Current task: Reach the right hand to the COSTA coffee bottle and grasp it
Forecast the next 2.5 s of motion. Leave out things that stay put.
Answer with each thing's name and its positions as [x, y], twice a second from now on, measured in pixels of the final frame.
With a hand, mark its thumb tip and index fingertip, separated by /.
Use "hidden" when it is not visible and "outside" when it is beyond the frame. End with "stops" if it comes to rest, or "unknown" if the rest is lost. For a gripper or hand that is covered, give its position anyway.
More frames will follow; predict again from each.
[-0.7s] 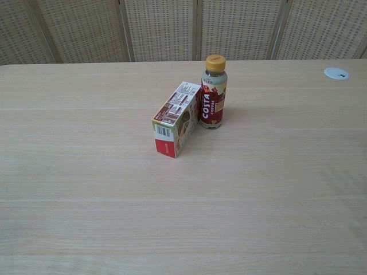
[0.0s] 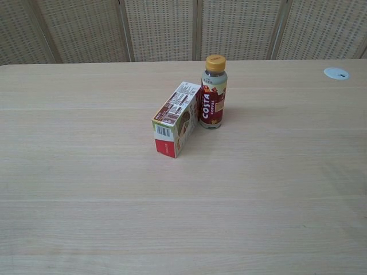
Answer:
COSTA coffee bottle with yellow cap: [213, 93] [213, 93] [213, 93] [213, 93] [216, 92] [215, 71]
five-fingered robot hand: outside [304, 121]/[296, 70] [249, 96]/[253, 57] [216, 84]/[231, 52] [209, 74]/[227, 56] [210, 48]/[227, 38]

